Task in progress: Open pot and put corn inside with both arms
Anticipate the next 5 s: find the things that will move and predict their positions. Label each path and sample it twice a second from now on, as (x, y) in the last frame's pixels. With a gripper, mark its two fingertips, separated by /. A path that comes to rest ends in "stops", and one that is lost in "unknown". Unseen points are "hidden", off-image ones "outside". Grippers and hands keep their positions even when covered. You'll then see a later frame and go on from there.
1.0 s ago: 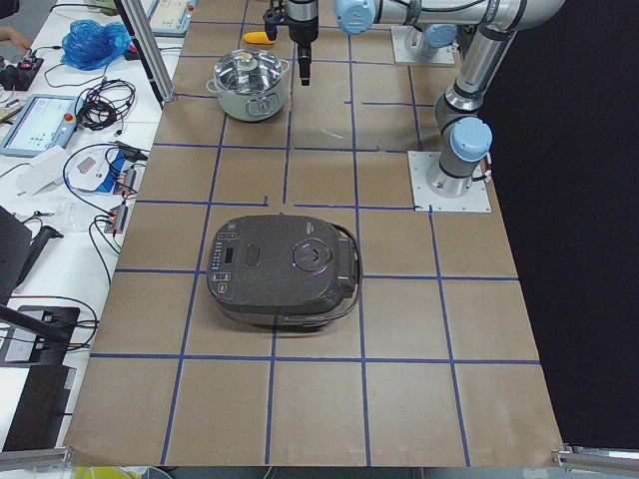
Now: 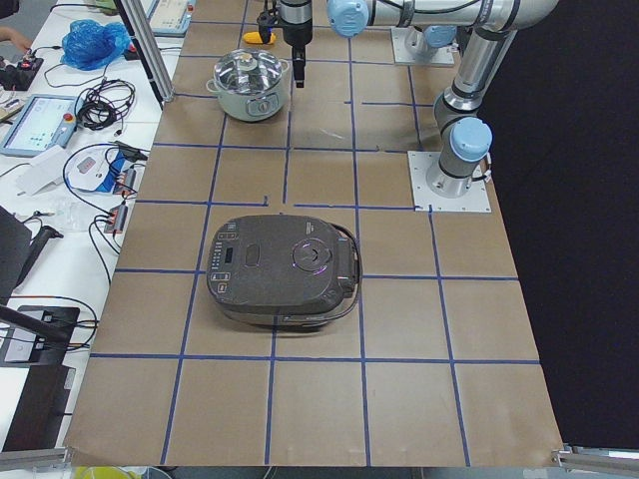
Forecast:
glass pot lid: (248, 70) (248, 70) (248, 70) (248, 70) (248, 70) (248, 69) (245, 71) (234, 79) (227, 93) (230, 124) (233, 155)
yellow corn cob: (260, 38) (260, 38) (260, 38) (260, 38) (260, 38) hidden hidden hidden (246, 39) hidden hidden
left gripper: (301, 88)/(300, 81) (271, 75)/(271, 67) (249, 69)/(250, 60) (237, 65)/(238, 56) (244, 65)/(245, 57) (246, 64)/(247, 58) (244, 66)/(244, 61) (235, 74)/(235, 69) (228, 88)/(228, 83) (230, 119)/(230, 114) (231, 150)/(231, 145)
right gripper: outside outside outside (260, 41)/(260, 34) (260, 40)/(260, 34) (258, 31)/(258, 25) (255, 28)/(255, 23) (249, 37)/(249, 31) (245, 46)/(245, 40) (246, 57)/(246, 51) (246, 68)/(246, 62)

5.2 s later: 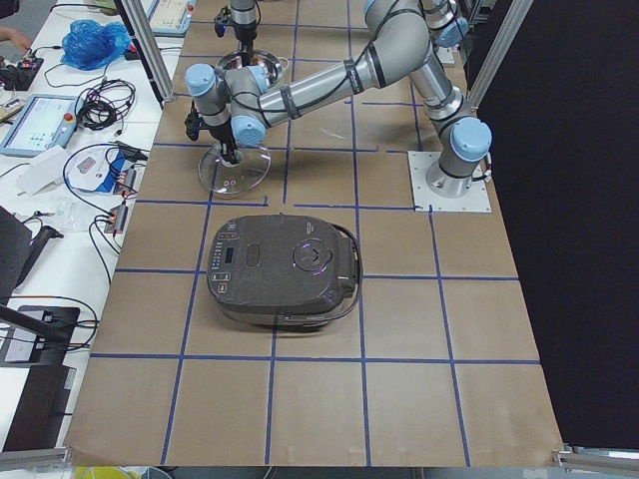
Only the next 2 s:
left gripper: (232, 164)/(232, 158) (244, 139)/(243, 132) (256, 115)/(255, 107) (268, 91)/(267, 82) (270, 85)/(269, 76)

